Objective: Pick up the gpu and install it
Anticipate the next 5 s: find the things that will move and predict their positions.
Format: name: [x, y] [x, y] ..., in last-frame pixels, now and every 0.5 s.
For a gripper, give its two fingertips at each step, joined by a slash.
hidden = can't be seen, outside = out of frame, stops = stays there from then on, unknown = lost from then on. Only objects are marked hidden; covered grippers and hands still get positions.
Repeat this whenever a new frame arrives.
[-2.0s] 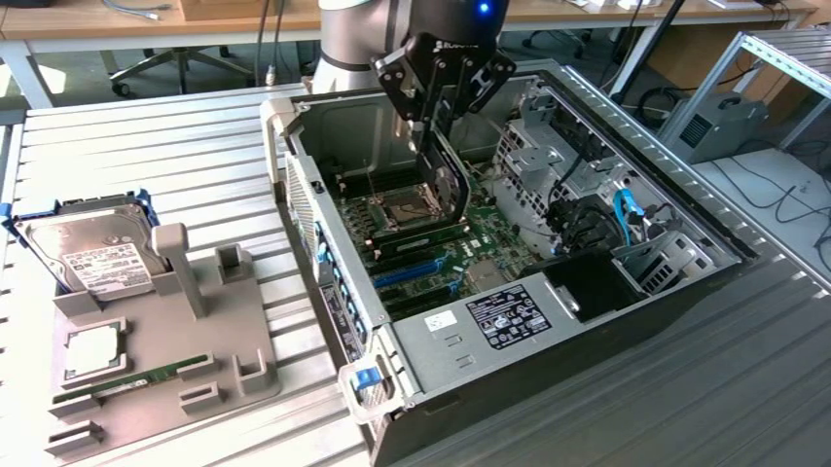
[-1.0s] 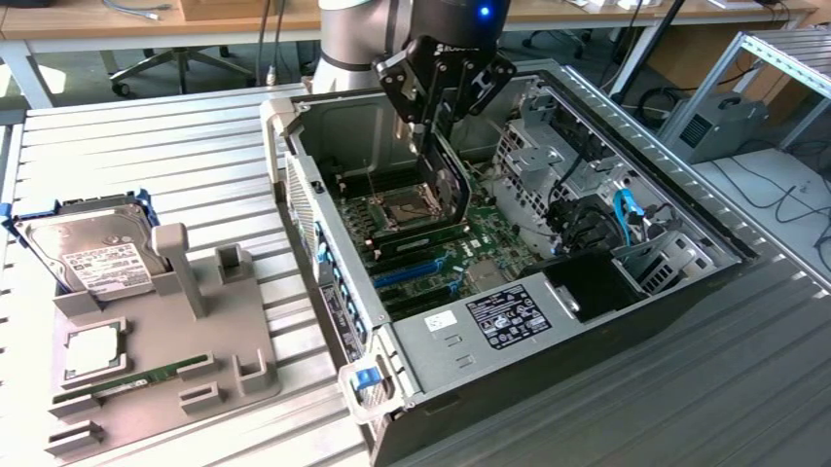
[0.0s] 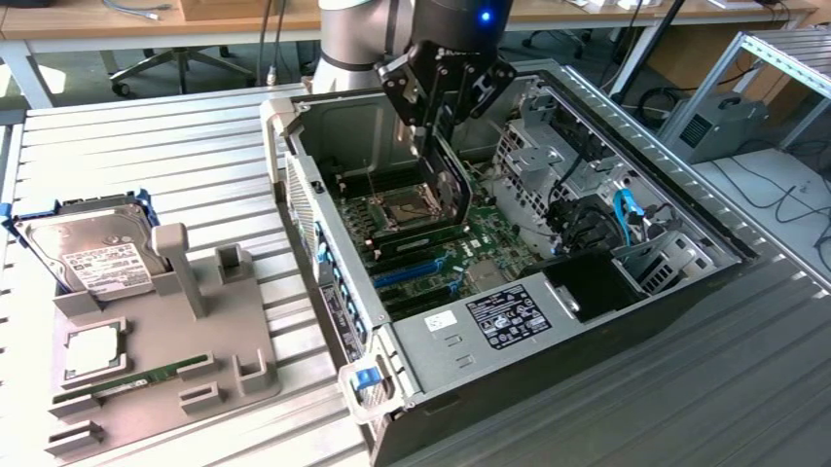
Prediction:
graphics card with black fan: [436, 174] [437, 175] [437, 176] [438, 176] [439, 177] [440, 178] [441, 178] [443, 178] [446, 178] [452, 177] [456, 176]
gripper: [511, 149]/[496, 150] [511, 150]/[497, 151] [512, 151]/[497, 152] [512, 152]/[498, 153] [513, 153]/[498, 154] [513, 154]/[499, 155] [514, 154]/[500, 156] [516, 155]/[502, 156] [519, 155]/[505, 156] [523, 155]/[509, 156] [529, 156]/[515, 157]

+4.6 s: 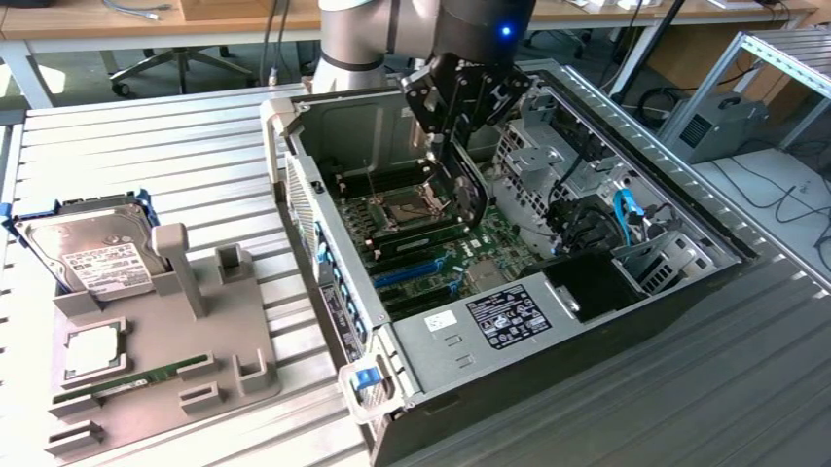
graphics card with black fan: [453, 176] [456, 176] [460, 176] [463, 176] [466, 176] [468, 176] [470, 177] [472, 177] stops
gripper: [526, 156]/[512, 157] [530, 156]/[516, 157] [533, 157]/[519, 158] [536, 157]/[523, 158] [538, 158]/[525, 159] [541, 158]/[527, 159] [543, 159]/[530, 160] [545, 160]/[531, 161] stops

